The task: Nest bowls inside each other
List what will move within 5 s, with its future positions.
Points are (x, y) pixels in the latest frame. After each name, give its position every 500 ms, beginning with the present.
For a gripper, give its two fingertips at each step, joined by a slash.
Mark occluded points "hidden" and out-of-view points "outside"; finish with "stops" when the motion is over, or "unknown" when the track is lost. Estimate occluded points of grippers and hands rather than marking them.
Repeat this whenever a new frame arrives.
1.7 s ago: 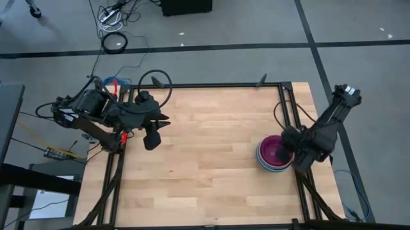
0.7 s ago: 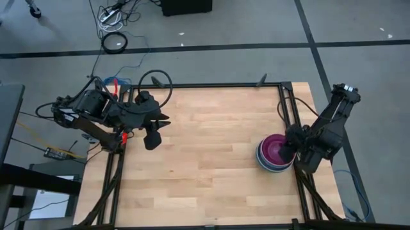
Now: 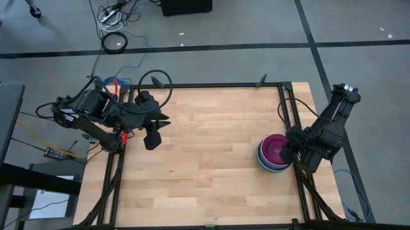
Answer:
stack of magenta and blue bowls: (275, 153) (275, 153) (275, 153) (275, 153) (275, 153) (272, 151) (257, 141) (227, 129) (207, 124) stops
robot's left gripper: (169, 119)/(170, 123) (169, 119)/(170, 123) (169, 119)/(170, 123) (169, 119)/(170, 123) (169, 119)/(170, 123) (169, 119)/(170, 123) (172, 118)/(173, 122) (172, 118)/(173, 122) (175, 118)/(176, 123) (184, 103)/(185, 109) (116, 61)/(116, 67)
robot's right gripper: (283, 147)/(288, 143) (283, 149)/(290, 143) (283, 149)/(288, 143) (289, 155)/(295, 149) (301, 163)/(308, 157) (300, 159)/(306, 153) (280, 145)/(286, 140) (242, 127)/(248, 122) (228, 135)/(229, 129) (274, 126)/(270, 114) (319, 97)/(314, 84)

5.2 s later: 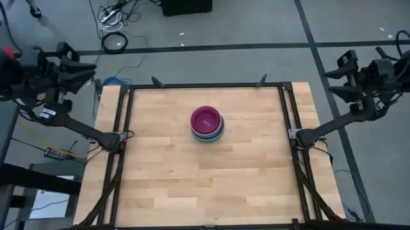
robot's left gripper: (101, 67)/(101, 72) (104, 75)/(104, 80) (111, 83)/(111, 88) (114, 85)/(114, 90) (113, 89)/(113, 94) (116, 96)/(116, 100) (126, 103)/(126, 107) (133, 111)/(133, 115) (148, 124)/(148, 128) (160, 135)/(160, 138) (161, 134)/(161, 138)
robot's right gripper: (324, 91)/(321, 79) (315, 89)/(314, 77) (302, 97)/(300, 84) (280, 85)/(280, 73) (271, 87)/(270, 76) (280, 98)/(278, 87) (264, 106)/(263, 97) (271, 116)/(270, 106) (263, 123)/(262, 115) (256, 128)/(255, 121) (254, 131)/(253, 124)

